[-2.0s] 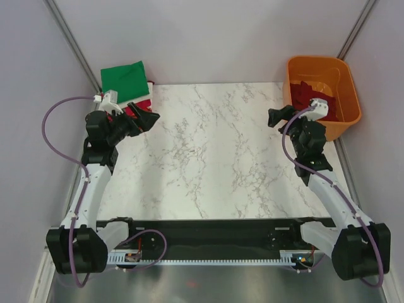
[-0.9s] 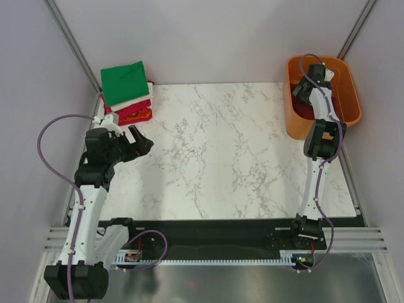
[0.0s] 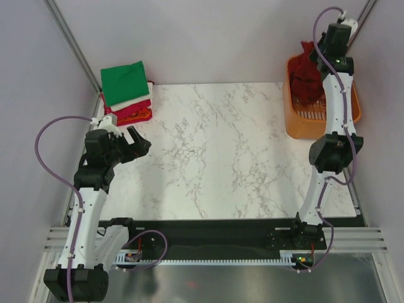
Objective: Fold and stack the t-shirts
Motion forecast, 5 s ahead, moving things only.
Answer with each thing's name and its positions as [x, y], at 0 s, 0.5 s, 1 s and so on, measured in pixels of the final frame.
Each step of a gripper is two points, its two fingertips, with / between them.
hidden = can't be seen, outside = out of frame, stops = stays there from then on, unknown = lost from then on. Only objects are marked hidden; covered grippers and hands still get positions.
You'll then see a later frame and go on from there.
dark red t-shirt: [309, 74] [258, 77] [217, 164] [217, 164] [217, 164] [216, 164] [213, 163] [207, 156] [200, 149] [201, 135] [203, 147]
robot's left gripper: [130, 149]/[149, 143] [129, 149]/[148, 143] [143, 145]/[162, 140] [158, 172]/[172, 166] [165, 179]/[176, 174] [172, 175]/[172, 175] [168, 159]/[168, 159] [139, 134]/[139, 134] [128, 144]/[128, 144] [111, 116]/[111, 116] [65, 128]/[65, 128]
robot's right gripper: [315, 54]/[315, 54] [305, 20]/[327, 30] [255, 138]/[274, 145] [252, 154]/[272, 158] [253, 159]/[273, 163] [254, 174]/[273, 178] [246, 189]/[252, 191] [269, 136]/[269, 136] [277, 130]/[277, 130] [289, 91]/[289, 91] [365, 106]/[365, 106]

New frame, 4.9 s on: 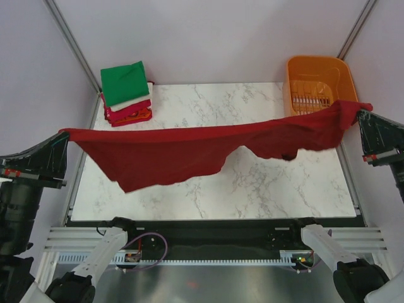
dark red t-shirt: [202, 145] [207, 162] [206, 163] [205, 162] [205, 162] [205, 162] [205, 162] [205, 162] [207, 160] [214, 156] [218, 153]
robot's left gripper: [65, 128]/[65, 128] [108, 80]/[108, 80] [124, 109]/[141, 100] [107, 101]/[127, 90] [133, 150]/[148, 140] [141, 149]/[155, 140] [146, 144]/[160, 136] [141, 142]/[156, 134] [138, 151]/[153, 143] [138, 151]/[153, 143] [158, 126]/[166, 124]
robot's right gripper: [362, 106]/[362, 106] [301, 57]/[301, 57] [242, 72]/[257, 80] [232, 69]/[248, 74] [234, 123]/[252, 127] [241, 124]/[257, 129] [252, 107]/[268, 113] [245, 112]/[261, 116] [250, 117]/[253, 118] [260, 108]/[266, 109] [249, 110]/[264, 113]

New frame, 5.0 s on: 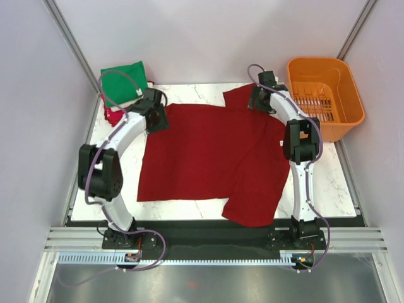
robot's left gripper: [155, 131]/[165, 128] [159, 123]/[167, 122] [158, 114]/[168, 112] [157, 119]/[167, 115] [162, 117]/[164, 116] [157, 119]/[169, 114] [158, 116]/[168, 112] [159, 114]/[167, 111] [160, 116]/[168, 112] [164, 114]/[164, 114] [158, 120]/[168, 115]
robot's right gripper: [252, 109]/[267, 112] [240, 126]/[257, 127] [246, 141]/[263, 142] [245, 140]/[263, 142] [246, 141]/[263, 142] [246, 141]/[263, 143] [246, 142]/[263, 143] stops

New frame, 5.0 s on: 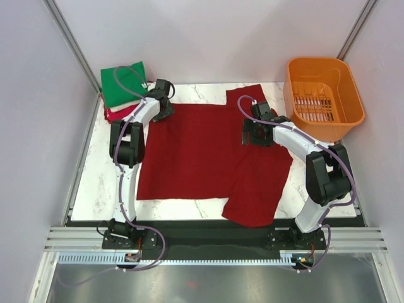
robot's left gripper: [158, 120]/[168, 115] [162, 116]/[165, 115] [163, 115]/[163, 115] [160, 114]/[161, 113] [159, 108]/[159, 108] [146, 90]/[161, 81] [149, 77]/[167, 68] [145, 157]/[163, 147] [139, 199]/[156, 186] [136, 206]/[152, 192] [134, 210]/[150, 195]
robot's right gripper: [244, 144]/[261, 145] [244, 144]/[260, 145] [244, 144]/[260, 145] [244, 144]/[260, 145] [243, 144]/[260, 145] [243, 145]/[259, 146] [242, 141]/[258, 142] [255, 137]/[274, 140] [251, 142]/[269, 145] [250, 147]/[267, 149] [252, 152]/[270, 155]

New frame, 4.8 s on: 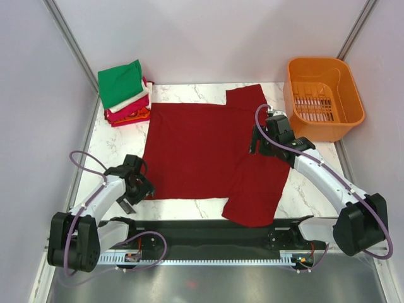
dark red t-shirt: [218, 153] [218, 153] [218, 153] [218, 153] [221, 150] [223, 147] [221, 148] stops
robot's left gripper: [135, 211]/[151, 197] [133, 208]/[147, 193] [131, 206]/[145, 190] [132, 207]/[146, 192] [147, 142]/[147, 142] [148, 154]/[148, 154] [149, 168]/[149, 168] [150, 168]/[150, 168] [150, 169]/[150, 169] [151, 169]/[151, 169] [150, 173]/[150, 173]
robot's right gripper: [250, 148]/[267, 150] [253, 154]/[271, 157] [252, 156]/[271, 158] [254, 155]/[272, 157] [253, 155]/[271, 156] [251, 159]/[268, 162] [243, 210]/[261, 210] [248, 224]/[265, 225] [251, 217]/[256, 217] [251, 203]/[251, 203] [272, 190]/[272, 190]

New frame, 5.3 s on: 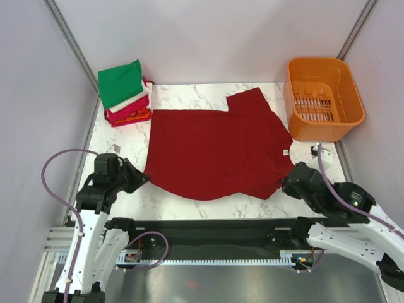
dark red t-shirt: [219, 148] [218, 140] [221, 138] [221, 138] [221, 138] [221, 138] [221, 138] [222, 139] [221, 141] stops
robot's left gripper: [149, 177]/[149, 177] [151, 155]/[151, 155] [154, 143]/[154, 143] [155, 135]/[155, 135] [140, 139]/[156, 128] [144, 175]/[159, 164] [145, 171]/[159, 160] [152, 164]/[152, 164] [147, 165]/[147, 165] stops
robot's right gripper: [281, 180]/[281, 180] [272, 143]/[272, 143] [271, 139]/[271, 139] [265, 132]/[269, 133] [261, 120]/[281, 125] [270, 159]/[290, 167] [270, 167]/[288, 176] [280, 170]/[286, 173] [282, 168]/[297, 175] [288, 168]/[301, 176] [292, 173]/[292, 173]

